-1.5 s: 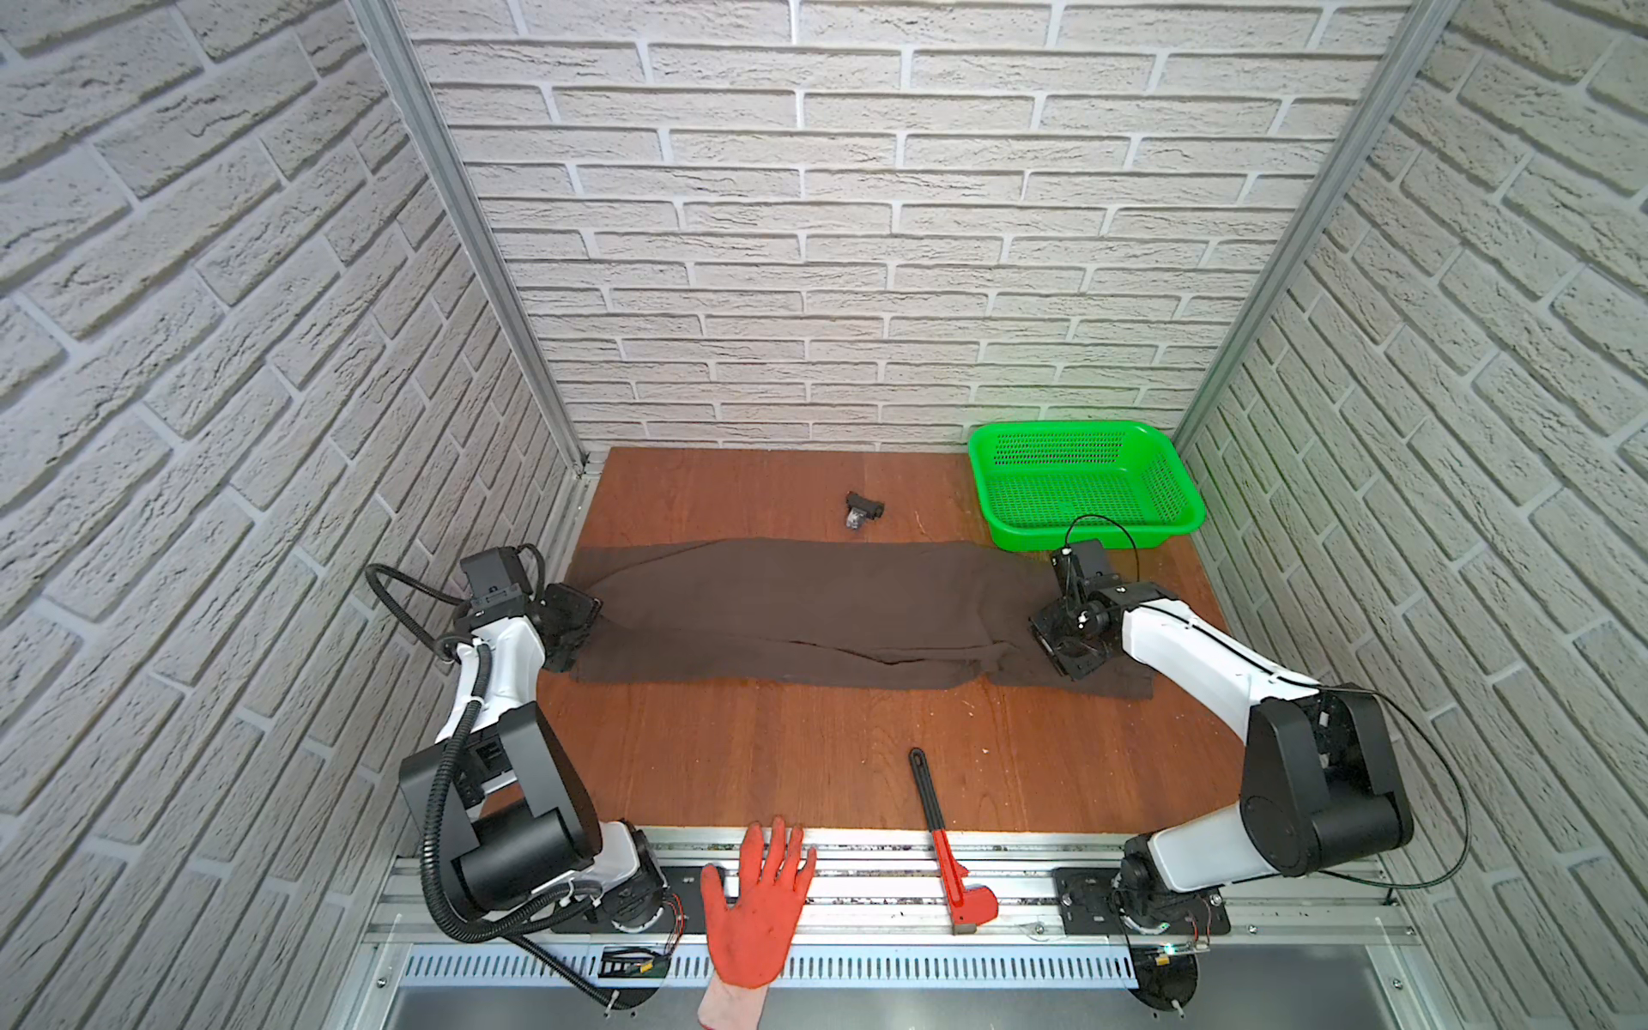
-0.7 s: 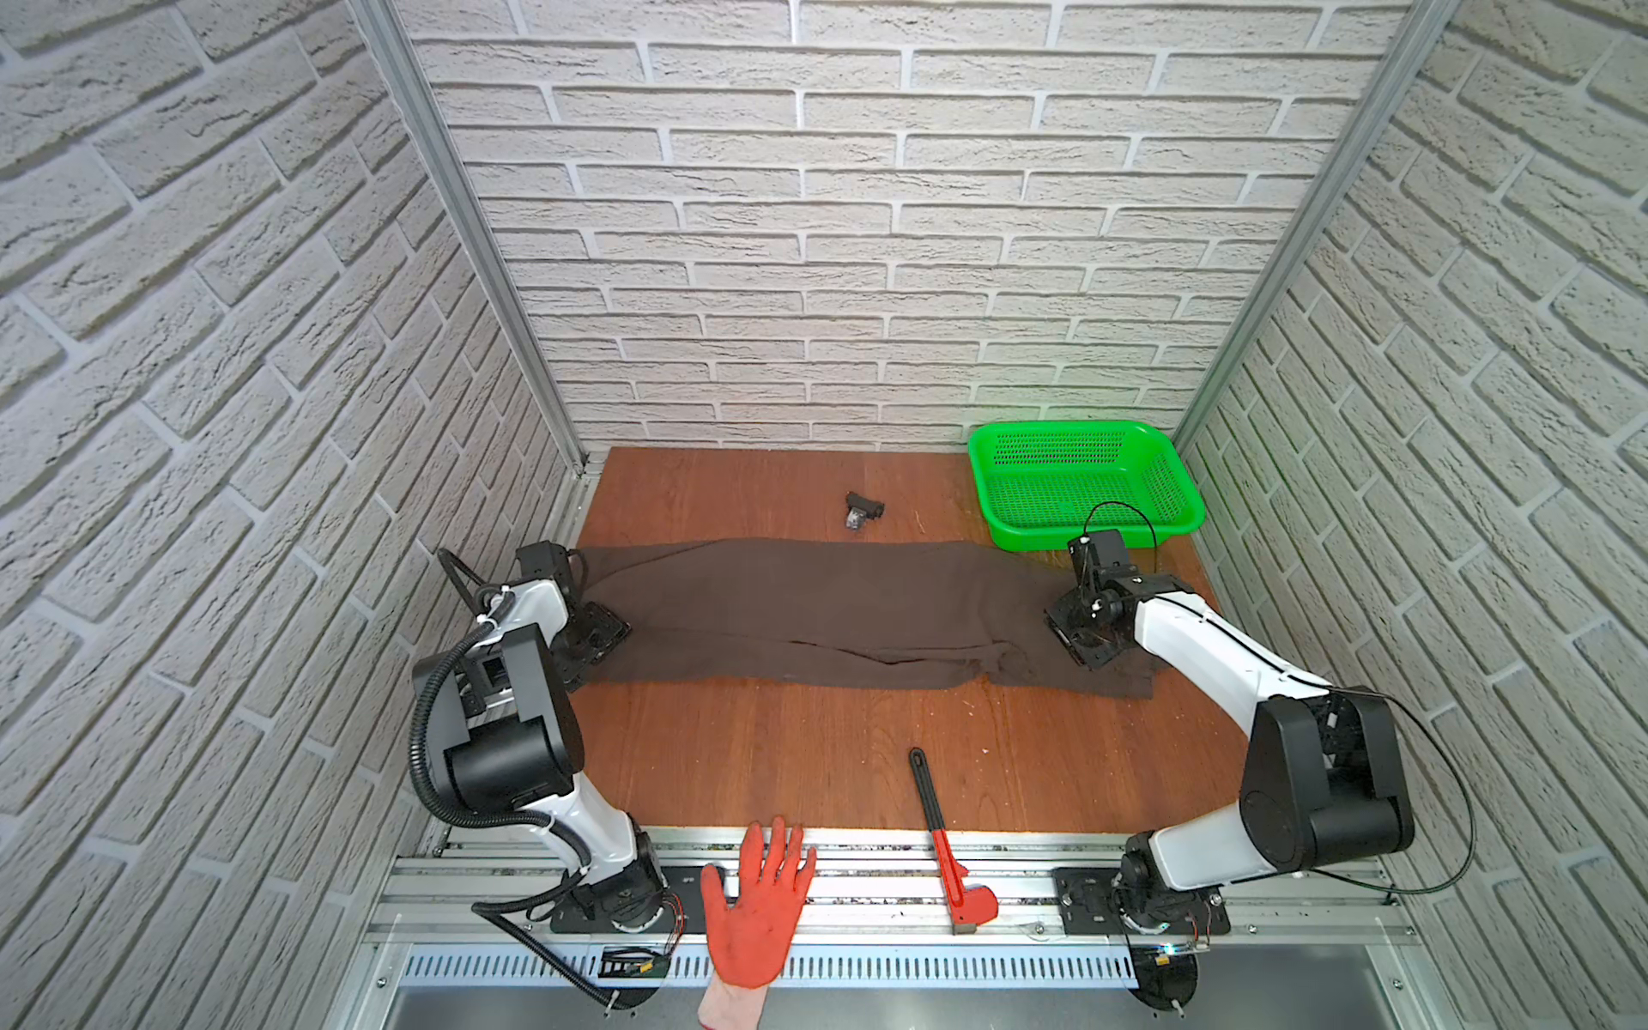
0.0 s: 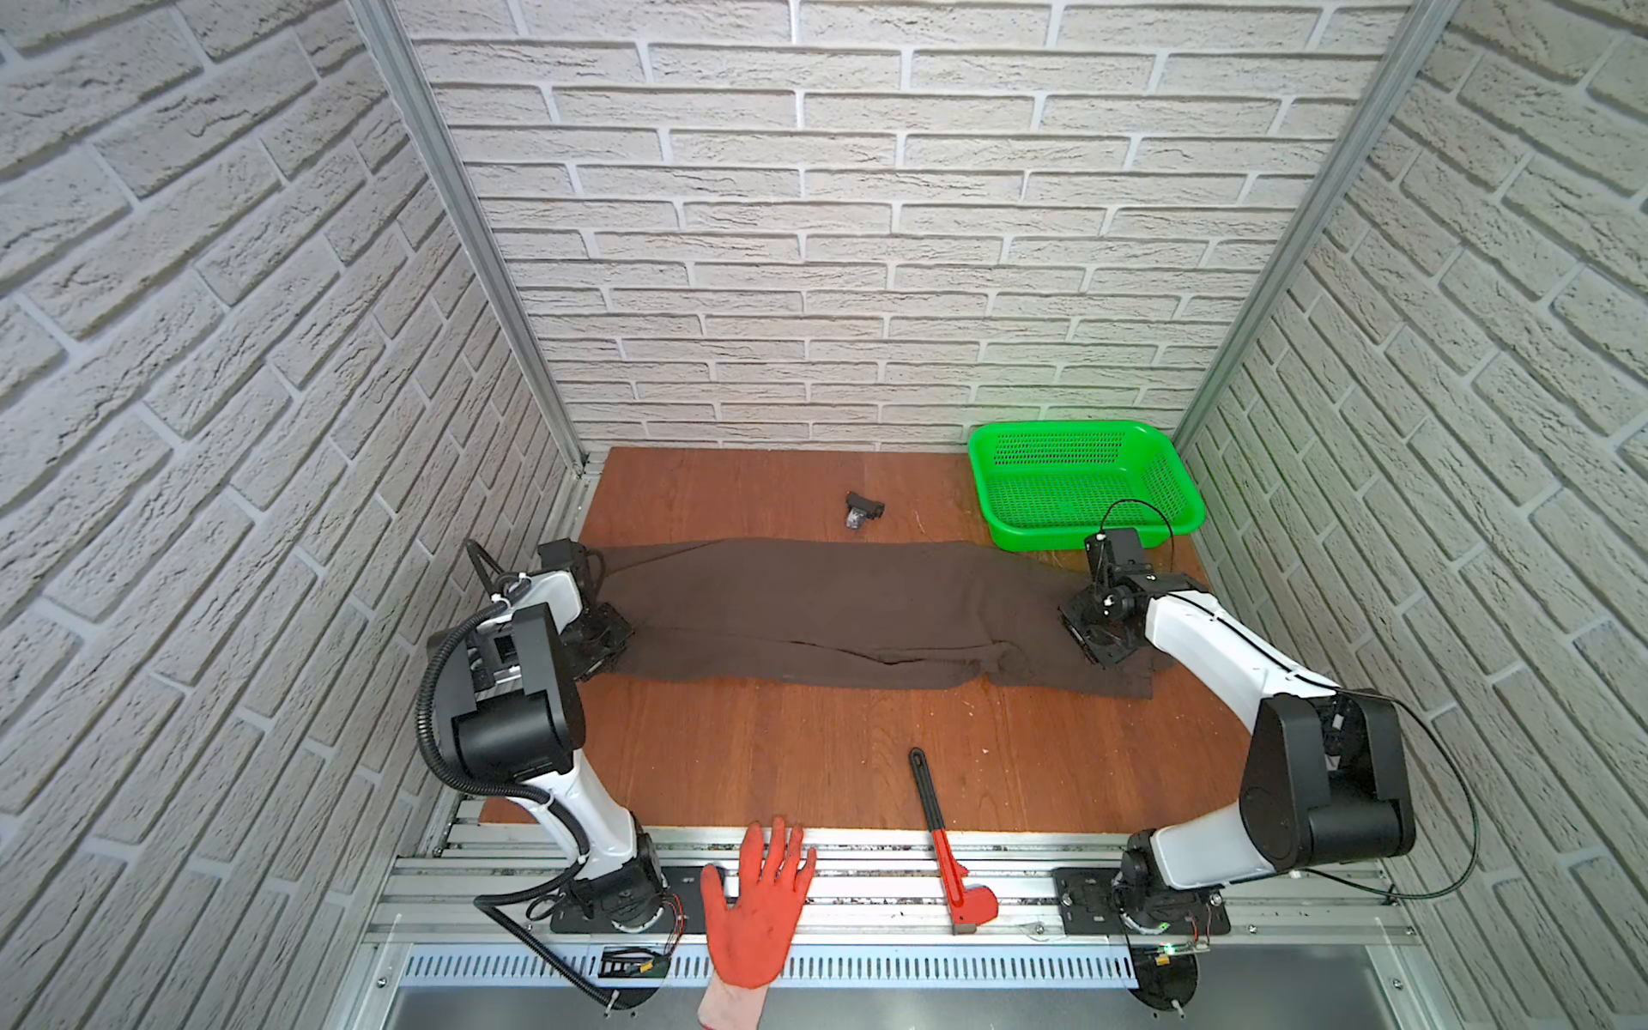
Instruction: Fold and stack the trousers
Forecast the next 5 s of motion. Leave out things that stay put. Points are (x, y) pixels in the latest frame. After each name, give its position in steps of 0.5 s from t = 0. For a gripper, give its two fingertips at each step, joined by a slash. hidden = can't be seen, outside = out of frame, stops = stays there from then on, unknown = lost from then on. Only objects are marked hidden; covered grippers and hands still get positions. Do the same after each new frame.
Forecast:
left gripper: (628, 636)/(595, 672) (621, 634)/(590, 668) (613, 633)/(585, 663) (605, 631)/(579, 659) (587, 579)/(564, 610) (588, 578)/(569, 605) (589, 578)/(573, 599) (590, 577)/(577, 595) (590, 575)/(577, 593) (587, 581)/(575, 599) (581, 597)/(570, 615)
right gripper: (1066, 623)/(1102, 664) (1085, 627)/(1119, 666) (1104, 630)/(1136, 668) (1123, 633)/(1154, 669) (1110, 595)/(1141, 636) (1067, 615)/(1098, 654) (1023, 635)/(1054, 673) (988, 651)/(1019, 688) (982, 651)/(1015, 688) (985, 648)/(1018, 685) (1000, 640)/(1034, 679)

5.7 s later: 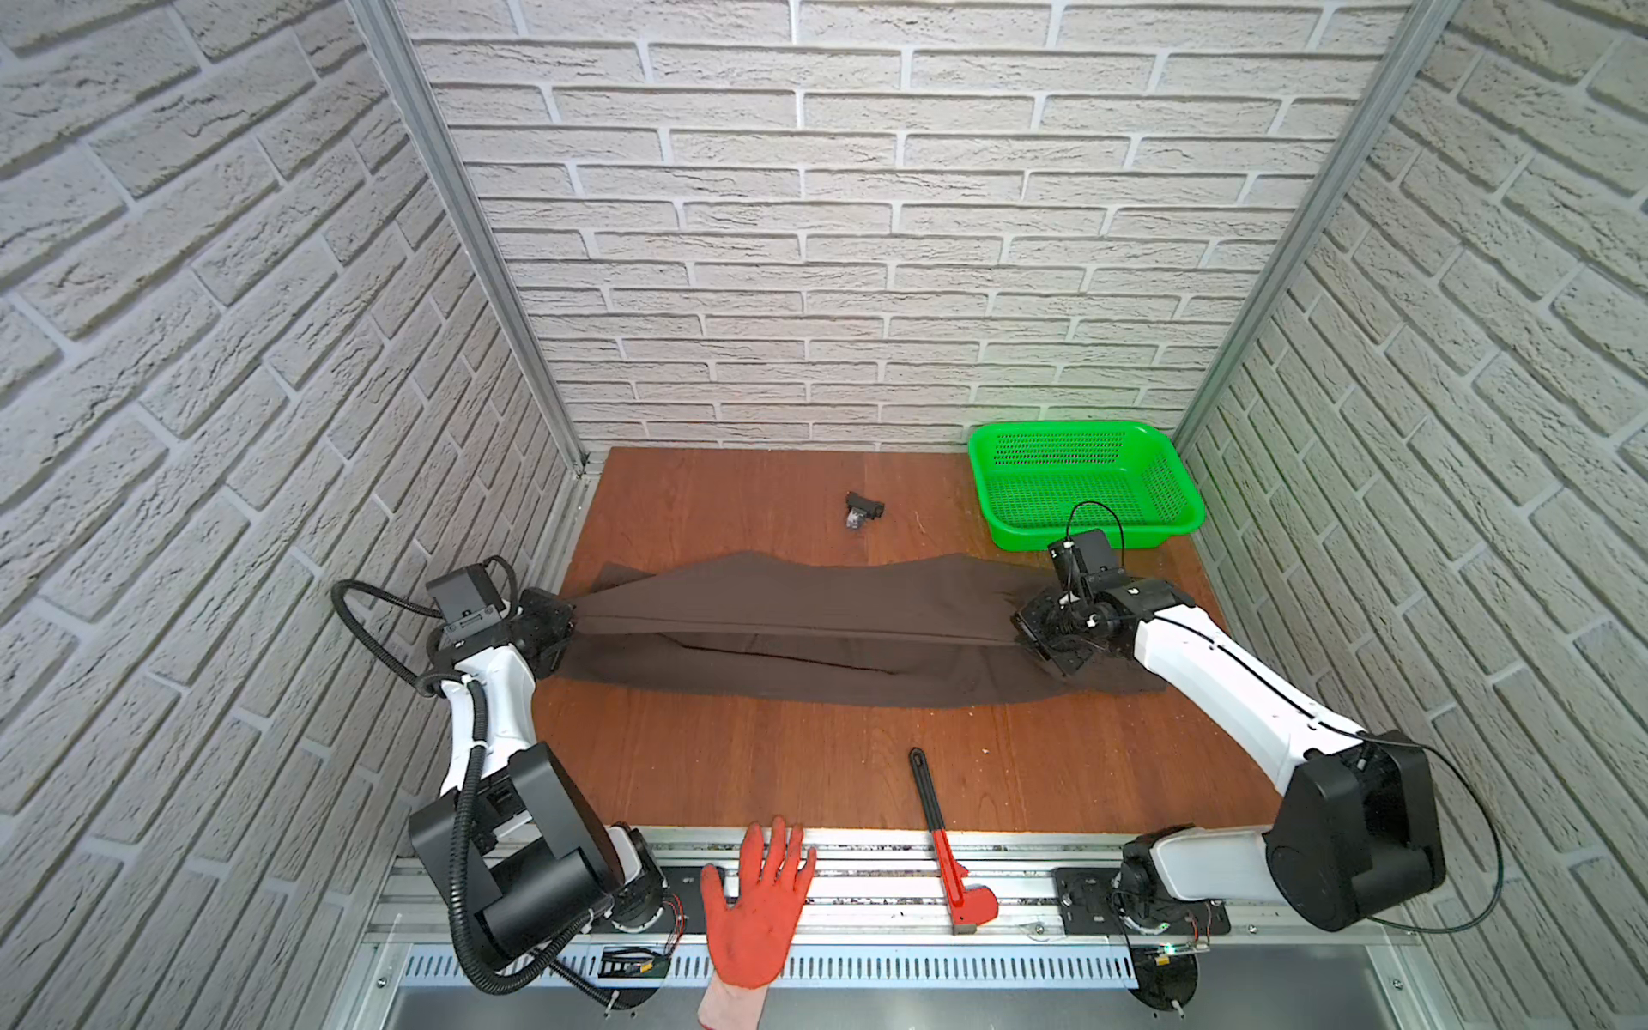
brown trousers: (860, 631) (863, 633) (862, 634) (863, 637) (878, 639) (892, 642) stops
left gripper: (572, 621)/(564, 639) (583, 651)/(569, 677) (572, 605)/(551, 640) (596, 585)/(564, 626) (612, 585)/(577, 629) (629, 585)/(590, 632) (640, 589)/(599, 633) (652, 579)/(612, 615) (668, 559)/(625, 591) (672, 568)/(624, 602) (675, 575)/(624, 610)
right gripper: (1022, 628)/(1056, 669) (1015, 657)/(1054, 694) (1028, 631)/(1069, 673) (1042, 610)/(1081, 643) (1048, 607)/(1090, 639) (1054, 604)/(1099, 636) stops

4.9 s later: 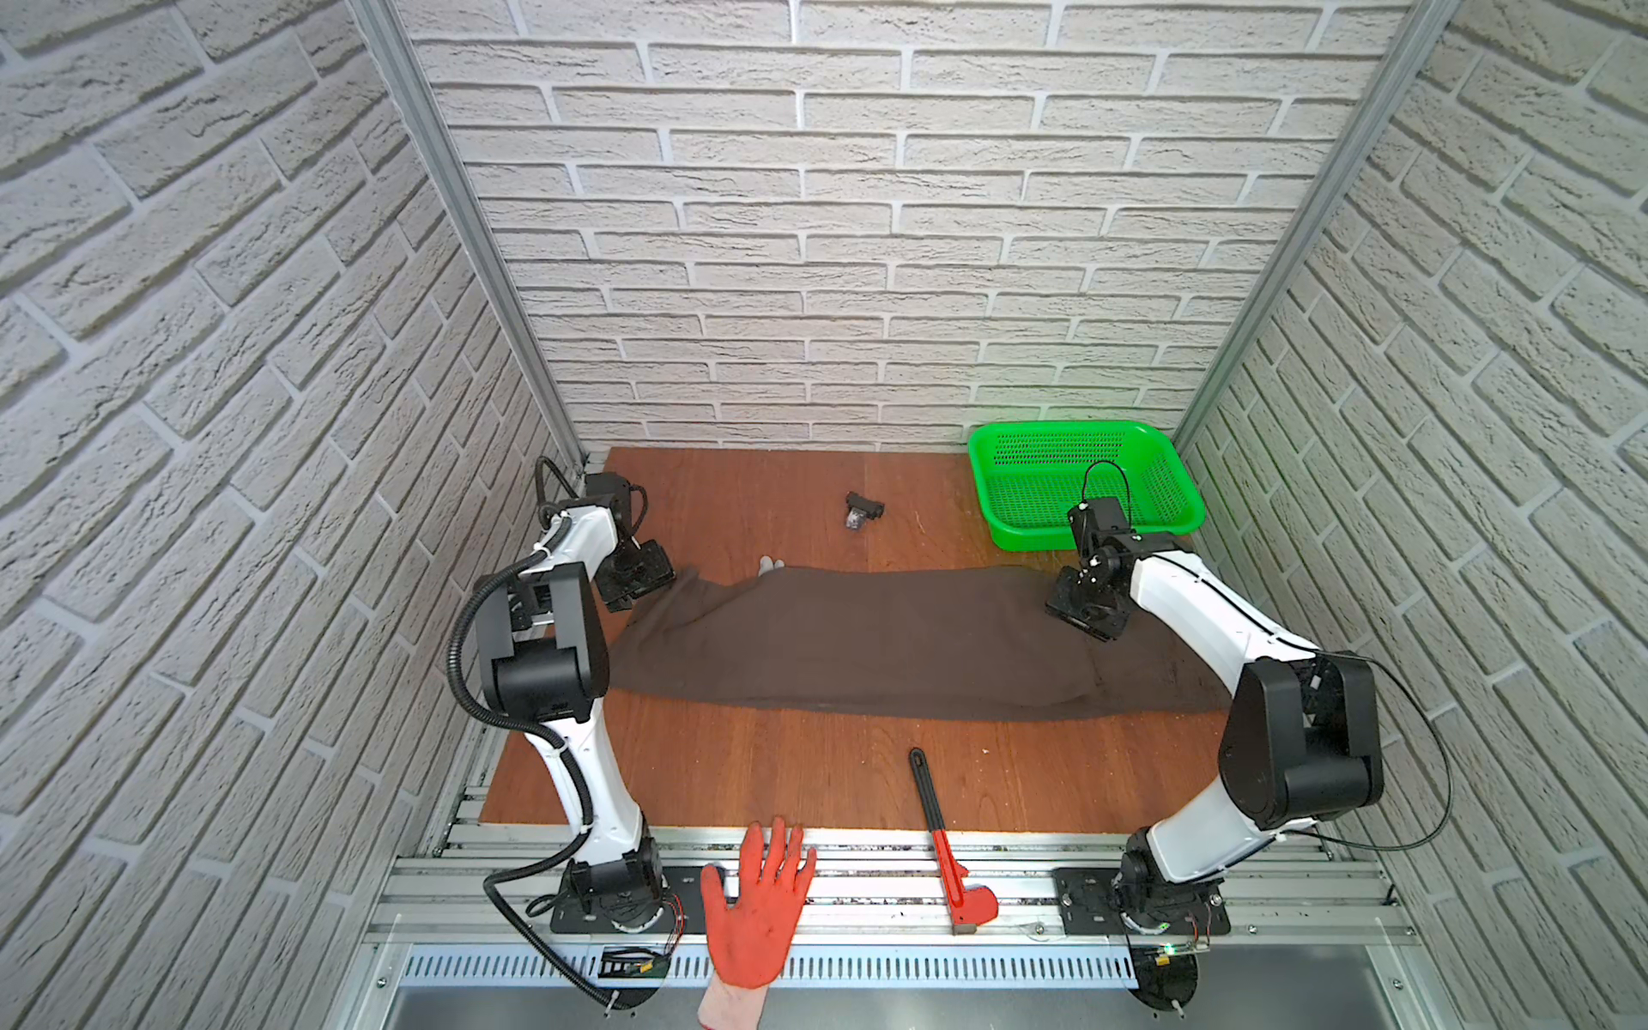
left gripper: (675, 574)/(623, 610) (679, 577)/(630, 609) (682, 579)/(636, 608) (688, 566)/(644, 587) (690, 564)/(651, 585) (688, 569)/(649, 590) (660, 569)/(630, 590) (649, 569)/(621, 590) (646, 578)/(614, 595) (647, 589)/(613, 607) (655, 590)/(619, 614)
right gripper: (1053, 608)/(1102, 639) (1064, 614)/(1112, 645) (1074, 621)/(1123, 651) (1074, 621)/(1123, 651) (1071, 621)/(1120, 651) (1069, 621)/(1118, 654) (1090, 638)/(1139, 669) (1125, 641)/(1169, 675) (1115, 630)/(1160, 665) (1107, 621)/(1154, 657) (1103, 621)/(1152, 657)

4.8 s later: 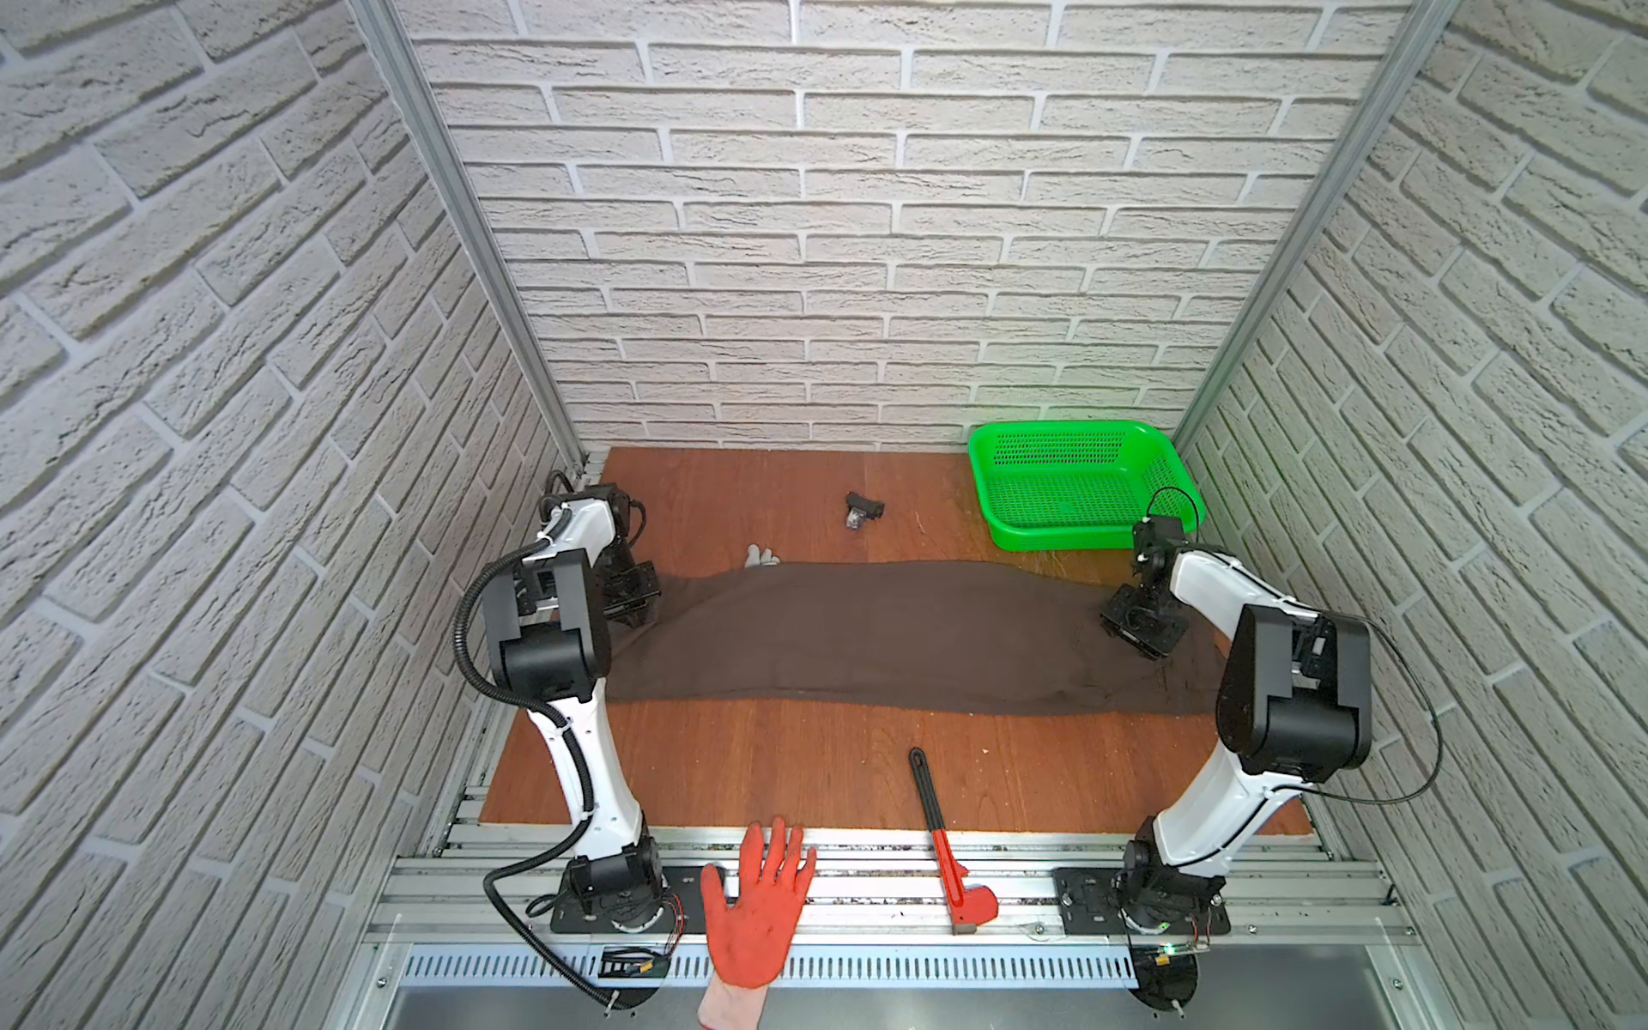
left gripper: (657, 600)/(626, 626) (653, 580)/(612, 601) (640, 571)/(599, 589) (643, 578)/(608, 595) (646, 579)/(613, 600) (641, 583)/(608, 598) (668, 600)/(626, 615) (692, 594)/(641, 609) (684, 576)/(636, 590) (686, 585)/(640, 601) (686, 591)/(643, 609)

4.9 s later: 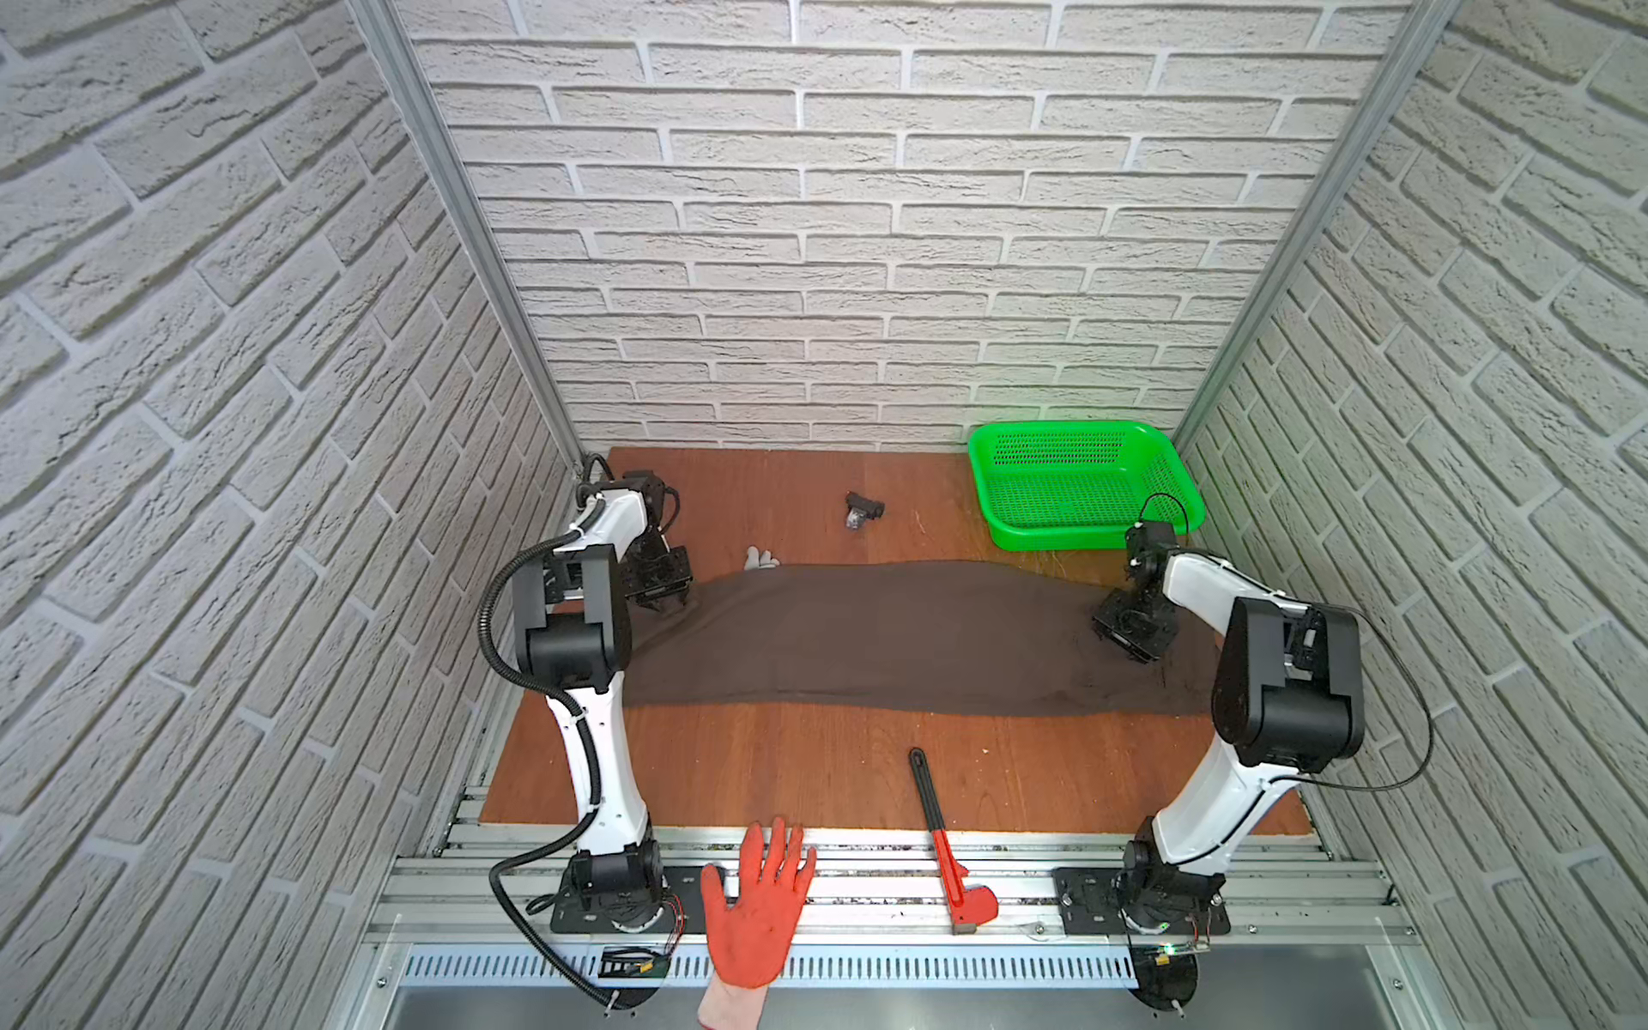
left gripper: (688, 592)/(644, 610) (675, 585)/(636, 600) (644, 556)/(608, 572) (639, 564)/(605, 579) (626, 584)/(596, 598) (619, 617)/(588, 632) (610, 626)/(579, 641) (610, 626)/(579, 643) (617, 611)/(583, 624) (609, 617)/(576, 626) (610, 631)/(578, 640)

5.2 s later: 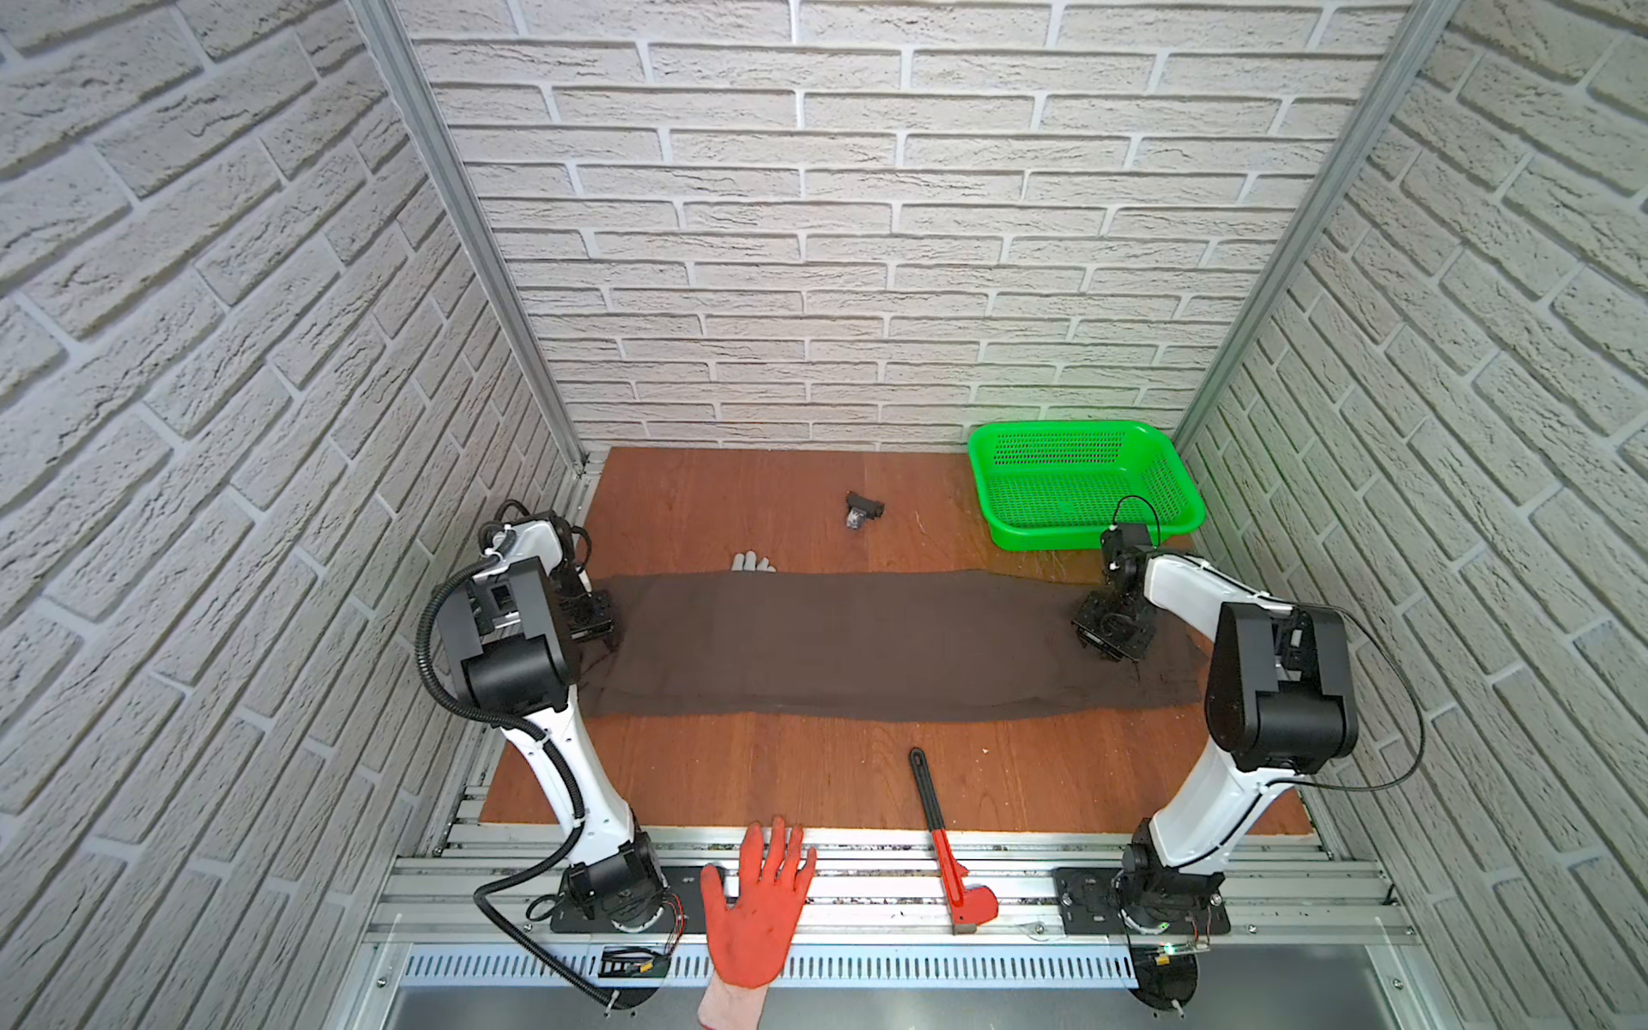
brown trousers: (888, 644) (888, 644) (900, 644) (924, 644) (942, 644) (959, 645) (976, 646) stops
left gripper: (618, 633)/(585, 644) (617, 637)/(591, 650) (638, 600)/(615, 611) (704, 604)/(681, 610) (779, 605)/(757, 610) (856, 605)/(834, 609) (932, 605)/(912, 608) (960, 621)/(937, 626) (917, 601)/(879, 614) (872, 610)/(825, 628) (846, 649)/(799, 667)
right gripper: (1079, 628)/(1120, 659) (1079, 628)/(1120, 657) (1059, 631)/(1100, 659) (1042, 635)/(1083, 661) (1046, 636)/(1087, 662) (1053, 636)/(1094, 662) (1060, 636)/(1101, 662) (1063, 636)/(1104, 662) (1019, 650)/(1066, 670) (964, 664)/(1016, 675) (947, 674)/(1001, 679)

